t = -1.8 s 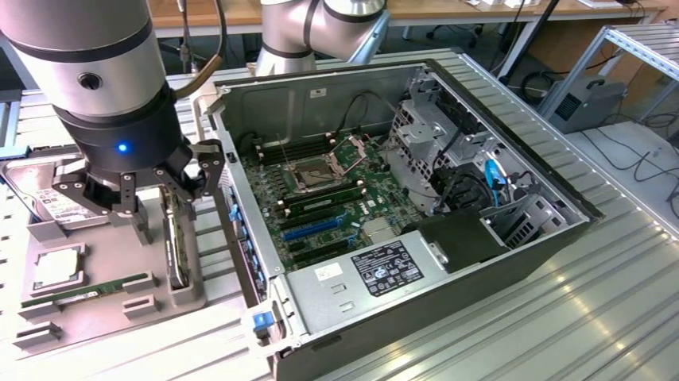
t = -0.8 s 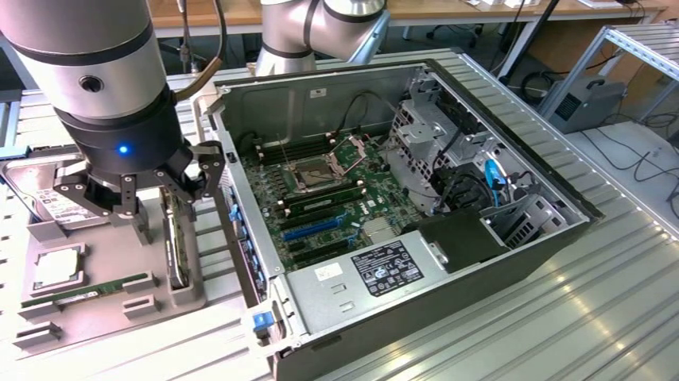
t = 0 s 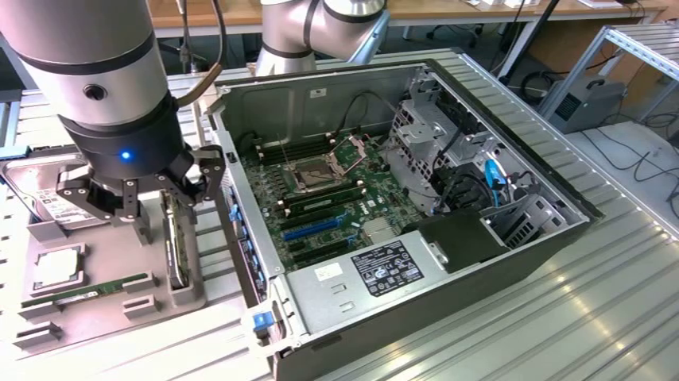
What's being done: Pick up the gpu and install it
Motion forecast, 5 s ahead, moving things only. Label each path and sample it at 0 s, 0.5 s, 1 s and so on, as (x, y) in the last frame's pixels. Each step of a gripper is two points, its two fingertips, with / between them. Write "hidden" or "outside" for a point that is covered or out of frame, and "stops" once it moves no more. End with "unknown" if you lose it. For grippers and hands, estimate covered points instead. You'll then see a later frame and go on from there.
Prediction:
gripper: (191, 218)/(149, 226) (192, 221)/(150, 230) (194, 229)/(154, 237) (195, 231)/(155, 239) stops

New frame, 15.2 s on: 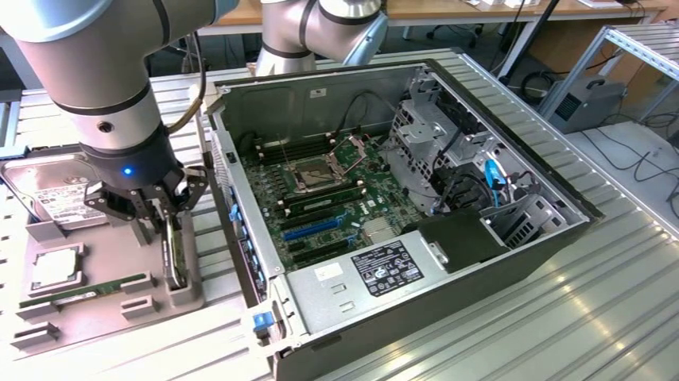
green graphics card: (172, 234) (171, 233) (170, 231) (169, 230) (168, 229) (167, 227) (167, 227) (166, 225) stops
gripper: (173, 226)/(159, 229) (173, 224)/(159, 227) (172, 222)/(158, 225) (172, 221)/(157, 224) (171, 220)/(157, 222) (171, 218)/(156, 221) (170, 217)/(156, 219) (170, 216)/(155, 218) (169, 214)/(154, 216) stops

